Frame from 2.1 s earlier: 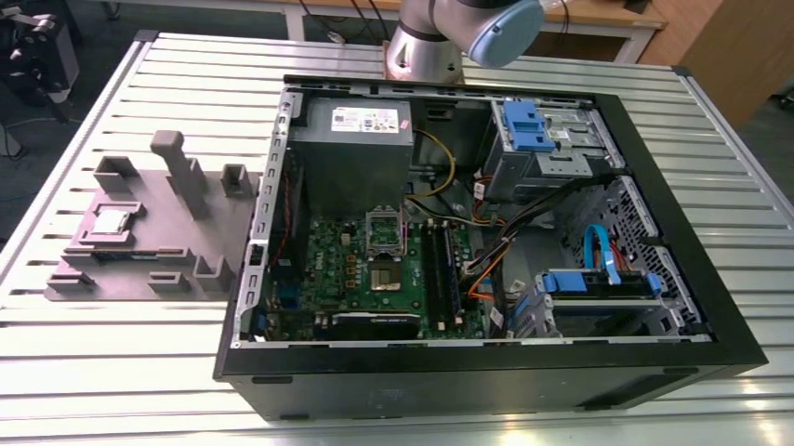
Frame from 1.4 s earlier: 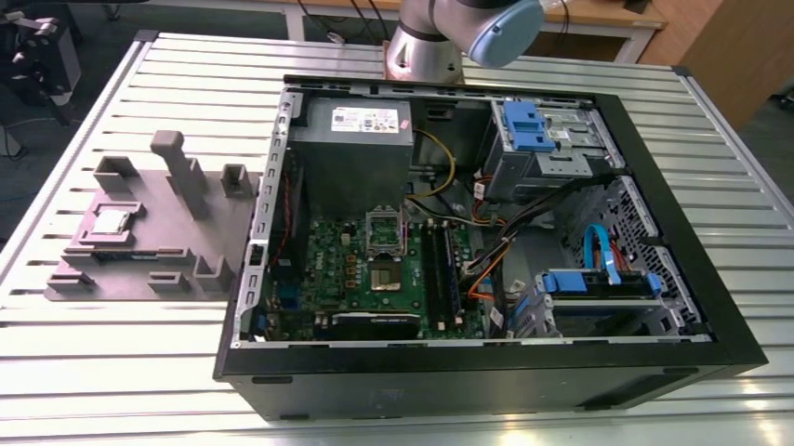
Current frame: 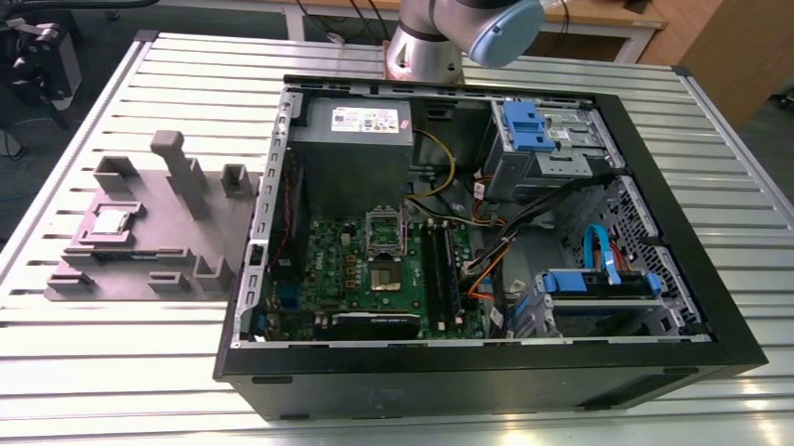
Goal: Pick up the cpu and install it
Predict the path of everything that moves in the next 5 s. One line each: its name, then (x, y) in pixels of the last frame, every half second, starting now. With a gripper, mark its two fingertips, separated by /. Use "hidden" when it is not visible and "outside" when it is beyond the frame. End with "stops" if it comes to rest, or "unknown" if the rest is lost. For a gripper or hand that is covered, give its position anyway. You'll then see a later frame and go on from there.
gripper: (75, 134)/(23, 135) (77, 137)/(25, 137) (78, 138)/(26, 139) (79, 139)/(27, 139) (79, 139)/(28, 140) (83, 140)/(31, 141) (88, 141)/(37, 142) (92, 143)/(42, 144) (95, 147)/(45, 148) (99, 153)/(50, 154) (101, 158)/(52, 157)

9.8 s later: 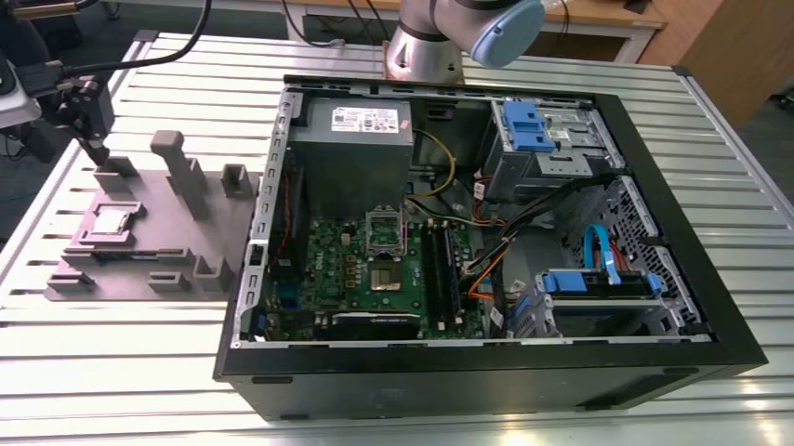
gripper: (108, 168)/(61, 167) (110, 171)/(63, 170) (113, 178)/(67, 178) (113, 183)/(67, 183) (114, 189)/(69, 189) (117, 193)/(73, 193) (118, 198)/(75, 198) (121, 202)/(78, 202) (124, 207)/(82, 207) (127, 211)/(86, 211) (131, 215)/(90, 216)

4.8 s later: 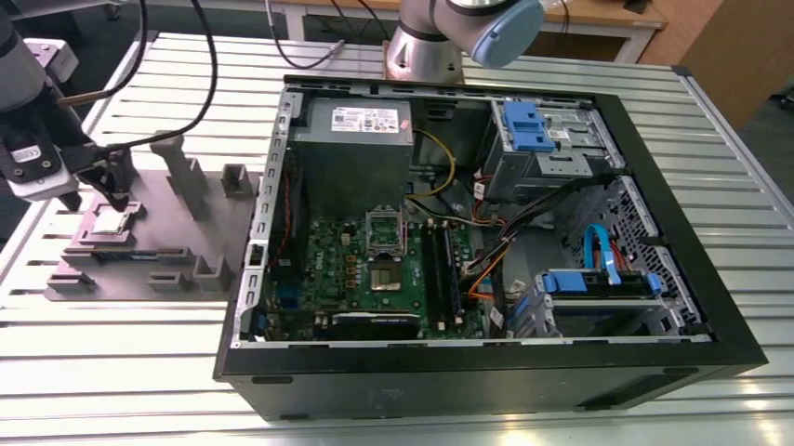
gripper: (129, 214)/(88, 214) (132, 218)/(92, 218) (133, 219)/(93, 219) (133, 219)/(92, 219) (137, 221)/(92, 221) (140, 224)/(95, 225) (141, 226)/(96, 226) stops

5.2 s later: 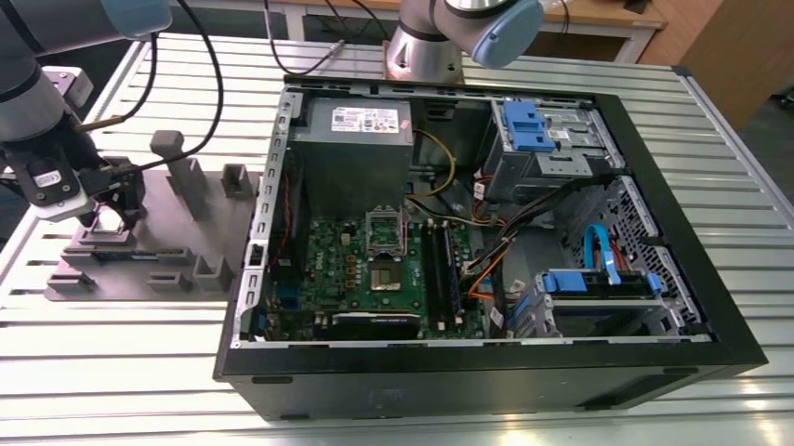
silver CPU chip: (110, 221) (110, 221) (110, 221) (110, 221) (110, 221) (110, 221) (107, 217) (104, 213) (101, 209) stops
gripper: (139, 228)/(101, 228) (139, 228)/(102, 228) (137, 229)/(105, 229) (137, 229)/(105, 229) (136, 229)/(106, 229) (136, 229)/(106, 229) (134, 227)/(104, 227) (131, 222)/(100, 222) (126, 216)/(95, 216) stops

